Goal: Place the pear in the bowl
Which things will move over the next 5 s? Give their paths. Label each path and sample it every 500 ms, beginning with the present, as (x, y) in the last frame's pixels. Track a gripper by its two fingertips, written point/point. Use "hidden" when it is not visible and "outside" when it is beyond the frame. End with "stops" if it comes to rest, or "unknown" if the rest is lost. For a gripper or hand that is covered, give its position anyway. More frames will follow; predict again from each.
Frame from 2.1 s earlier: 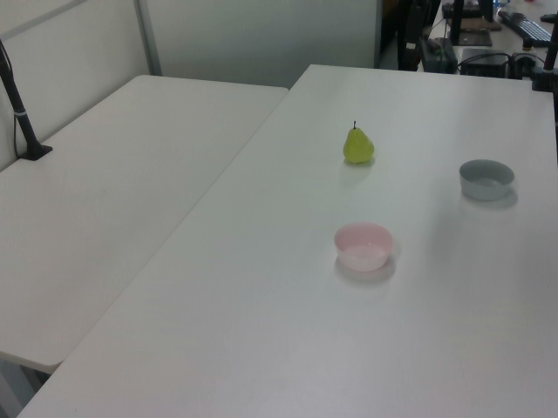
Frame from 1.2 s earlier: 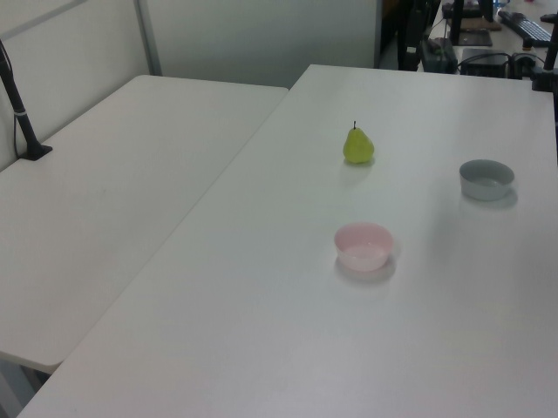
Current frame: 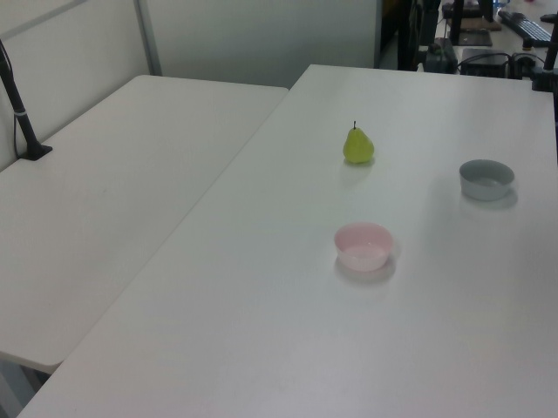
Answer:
green pear: (358, 146) (358, 146) (358, 146) (358, 146) (358, 146) (358, 146) (357, 147) (362, 139) (375, 121) (404, 92) (420, 77)
gripper: (414, 47)/(419, 62) (413, 57)/(418, 72) (403, 69)/(405, 85) (388, 93)/(384, 110) (372, 118)/(367, 137) (364, 131)/(358, 150) (358, 139)/(353, 155) (357, 138)/(352, 151) (374, 113)/(370, 125) (403, 85)/(401, 96) (418, 71)/(417, 81)

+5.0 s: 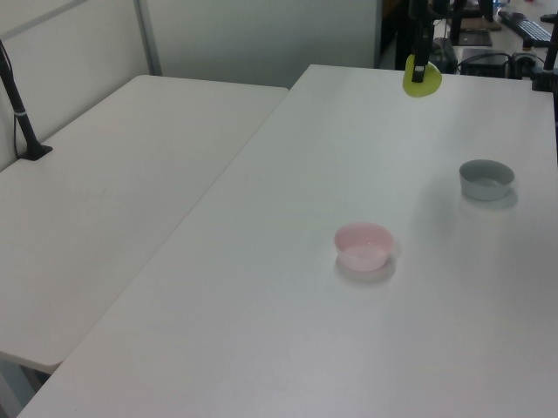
green pear: (421, 77) (407, 88) (388, 123) (369, 178) (359, 214) (359, 236) (363, 242) stops
gripper: (418, 71)/(417, 81) (406, 80)/(402, 90) (385, 109)/(381, 120) (369, 165)/(365, 179) (355, 206)/(351, 221) (356, 227)/(352, 244) (356, 224)/(351, 246) (358, 203)/(351, 227) (383, 140)/(373, 161) (415, 76)/(400, 92) (431, 48)/(420, 62)

